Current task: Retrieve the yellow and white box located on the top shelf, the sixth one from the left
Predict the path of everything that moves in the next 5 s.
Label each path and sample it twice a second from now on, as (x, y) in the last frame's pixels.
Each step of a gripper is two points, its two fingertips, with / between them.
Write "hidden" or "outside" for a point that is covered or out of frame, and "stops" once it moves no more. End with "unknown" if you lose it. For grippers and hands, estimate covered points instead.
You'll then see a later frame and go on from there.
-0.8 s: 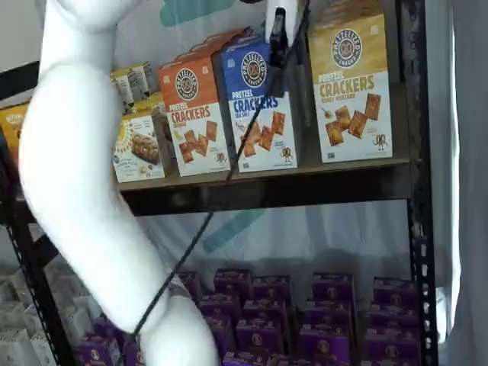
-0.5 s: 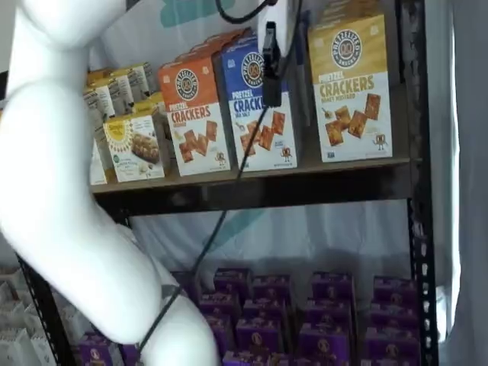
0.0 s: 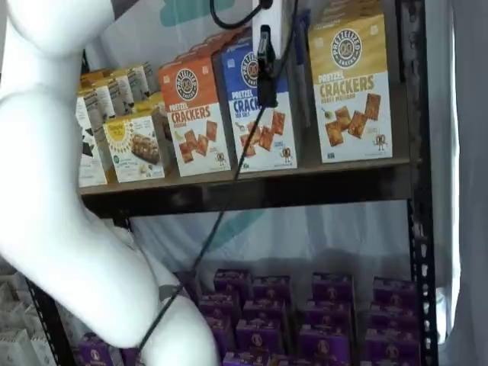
gripper: (267, 103)/(278, 75) (275, 76)/(286, 40) (289, 60)/(298, 17) (310, 51)/(317, 6) (320, 49)/(325, 5) (323, 44)/(327, 2) (330, 44)/(332, 6) (338, 48)/(339, 14) (338, 52)/(339, 20) (335, 50)/(336, 24) (334, 53)/(335, 32)

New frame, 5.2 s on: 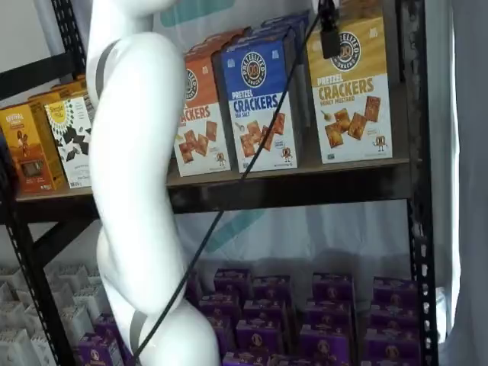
yellow and white cracker box: (351, 91) (351, 92) (351, 92) (351, 93) (350, 93) (349, 93) (347, 88) (340, 88) (332, 94) (321, 106) (309, 120)
gripper: (333, 54)/(334, 34) (331, 53)/(333, 34) (332, 51)/(333, 34) (331, 49)/(333, 34) (331, 49)/(332, 34) (331, 48)/(332, 33) (329, 42)/(331, 27) (323, 41)/(325, 27) (313, 44)/(316, 30) (302, 56)/(306, 42) (287, 70)/(292, 56)

